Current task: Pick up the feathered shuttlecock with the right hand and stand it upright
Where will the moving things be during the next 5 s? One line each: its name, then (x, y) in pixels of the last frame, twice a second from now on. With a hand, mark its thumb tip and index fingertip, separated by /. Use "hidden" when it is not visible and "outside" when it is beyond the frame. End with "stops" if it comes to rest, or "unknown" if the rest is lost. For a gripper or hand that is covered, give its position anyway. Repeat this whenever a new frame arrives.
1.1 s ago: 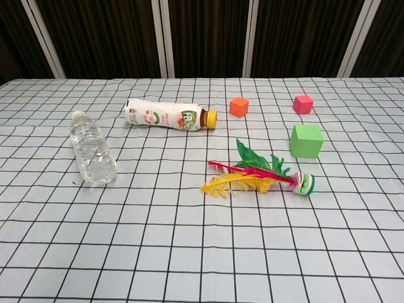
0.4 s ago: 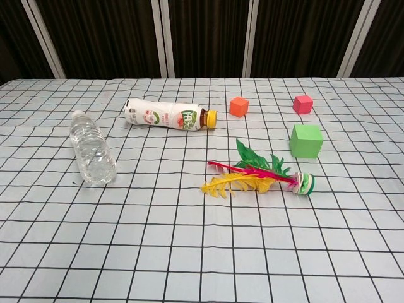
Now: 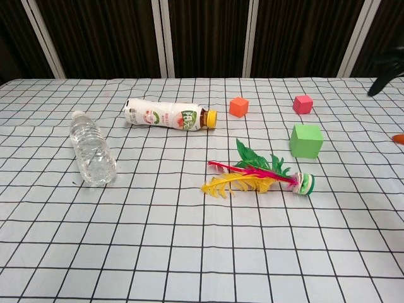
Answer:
feathered shuttlecock: (259, 175) (259, 175) (259, 175) (259, 175) (259, 175) (259, 175) (258, 176) (257, 160) (282, 130) (345, 115) (359, 123)
right robot hand: (393, 138)/(370, 95) (290, 179)/(282, 153) (247, 181)/(245, 160) (244, 182)/(243, 163) (245, 183)/(247, 168) (252, 176)/(253, 167) (255, 173)/(255, 169) (260, 159)/(262, 155) (294, 135)/(297, 130) (354, 125)/(359, 120) (368, 132)/(374, 128)

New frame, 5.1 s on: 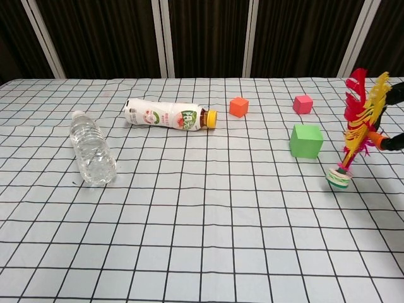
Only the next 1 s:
feathered shuttlecock: (360, 126) (358, 145) (383, 155)
right robot hand: (369, 134)/(374, 130) (373, 142)/(369, 139) outside

